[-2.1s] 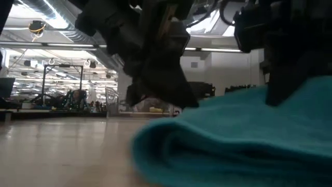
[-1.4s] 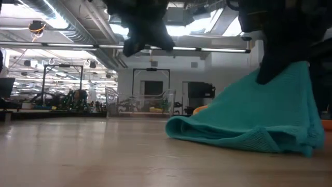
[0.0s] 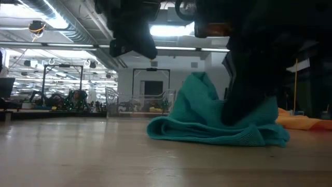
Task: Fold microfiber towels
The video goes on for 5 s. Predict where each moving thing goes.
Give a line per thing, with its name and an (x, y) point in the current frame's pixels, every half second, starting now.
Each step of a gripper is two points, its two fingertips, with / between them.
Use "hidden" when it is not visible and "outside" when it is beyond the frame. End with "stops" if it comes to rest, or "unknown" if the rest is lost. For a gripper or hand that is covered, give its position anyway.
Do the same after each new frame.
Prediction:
teal microfiber towel: (218, 117) (214, 118) (212, 120) (214, 126) stops
robot's left gripper: (153, 58)/(154, 56) (170, 62)/(171, 60) (202, 72)/(203, 69) (170, 114)/(170, 113) (166, 136)/(166, 136) (164, 138)/(165, 138) (164, 114)/(165, 112) (132, 72)/(132, 70) (109, 46)/(109, 45) (90, 43)/(90, 41) (73, 31)/(73, 29)
robot's right gripper: (227, 129)/(226, 129) (225, 142)/(225, 142) (223, 141)/(223, 141) (223, 142)/(223, 141) (229, 149)/(226, 144) (226, 63)/(220, 66) outside outside outside (202, 69)/(211, 74) (176, 78)/(185, 84)

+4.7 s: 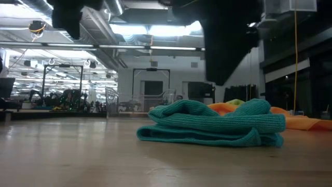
teal microfiber towel: (215, 125) (215, 125) (215, 125) (214, 124) (212, 124) (199, 111) (179, 90) (151, 57) (147, 71) (148, 97) (144, 107)
robot's left gripper: (76, 38)/(76, 37) (72, 29)/(72, 28) (72, 28)/(72, 27) (72, 28)/(72, 27) (73, 28)/(73, 27) (73, 28)/(73, 27) (74, 28)/(74, 27) (74, 28)/(74, 27) (76, 28)/(76, 27) (79, 28)/(79, 27) (82, 26)/(82, 25)
robot's right gripper: (209, 87)/(217, 89) (182, 73)/(185, 76) (213, 108)/(211, 106) (207, 145)/(208, 133) (209, 156)/(209, 138) (204, 148)/(204, 141) (186, 126)/(186, 125) (144, 60)/(144, 60) (140, 68)/(140, 67) (147, 95)/(147, 95) (145, 93)/(146, 91)

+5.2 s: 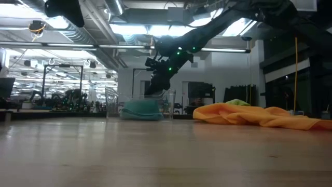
green microfiber towel: (237, 108) (237, 108) (237, 108) (237, 108) (237, 108) (236, 108) (232, 103) (215, 79) (198, 55) (182, 78) (170, 121)
robot's left gripper: (82, 26)/(82, 25) (82, 26)/(82, 25) (81, 26)/(82, 25) (87, 27)/(87, 26) (87, 27)/(87, 26) (88, 26)/(88, 25) (88, 26)/(89, 25) (88, 26)/(89, 25) (90, 25)/(91, 24) (97, 19)/(98, 18) (100, 17)/(101, 15)
robot's right gripper: (145, 94)/(145, 91) (143, 57)/(146, 57) (192, 68)/(194, 68) (214, 69)/(218, 72) (227, 93)/(233, 94) (223, 104)/(231, 105) (217, 91)/(218, 91) (200, 12)/(200, 12) outside outside outside

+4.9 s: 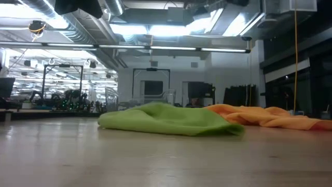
green microfiber towel: (170, 121) (171, 121) (171, 121) (169, 121) (155, 105) (142, 78) (148, 66) (145, 57) (127, 49) (118, 44) (118, 43)
robot's left gripper: (100, 17)/(101, 15) (100, 17)/(101, 15) (100, 17)/(101, 15) (100, 17)/(100, 16) (94, 23)/(93, 21) outside (106, 34)/(106, 33) outside outside (113, 8)/outside (112, 17)/(108, 8)
robot's right gripper: outside (222, 5)/(221, 15) (222, 118)/(220, 116) (218, 143)/(218, 139) (167, 80)/(167, 80) outside outside outside outside outside outside

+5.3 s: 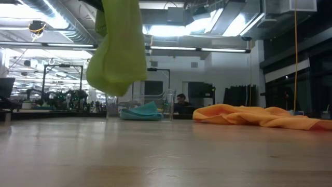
green microfiber towel: (118, 41) (119, 48) (113, 61) (165, 83) (155, 80) (146, 77) (139, 74) (148, 74) (157, 78) (153, 76) (151, 76)
robot's left gripper: (117, 17)/(116, 11) (112, 18)/(113, 14) (99, 18)/(99, 18) outside outside outside outside outside outside (130, 19)/(133, 13) (122, 25)/(121, 20)

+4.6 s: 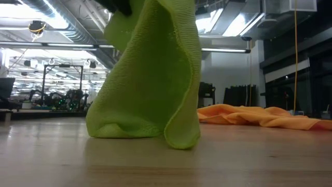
green microfiber towel: (152, 76) (150, 76) (151, 76) (149, 75) (139, 81) (118, 122) (118, 132) (120, 132) (121, 133) (124, 134) (129, 135)
robot's left gripper: (126, 21)/(128, 17) (121, 25)/(119, 20) (119, 37)/(116, 33) (105, 40)/(105, 39) (30, 19)/(30, 19) (24, 37)/(24, 37) (86, 55)/(86, 55) (94, 58)/(94, 58) (94, 58)/(94, 58) (94, 58)/(94, 58) (85, 54)/(85, 54)
robot's right gripper: outside outside outside outside outside outside (23, 54)/(59, 82) outside/(4, 112) outside/(17, 143) (4, 182)/(43, 165) outside

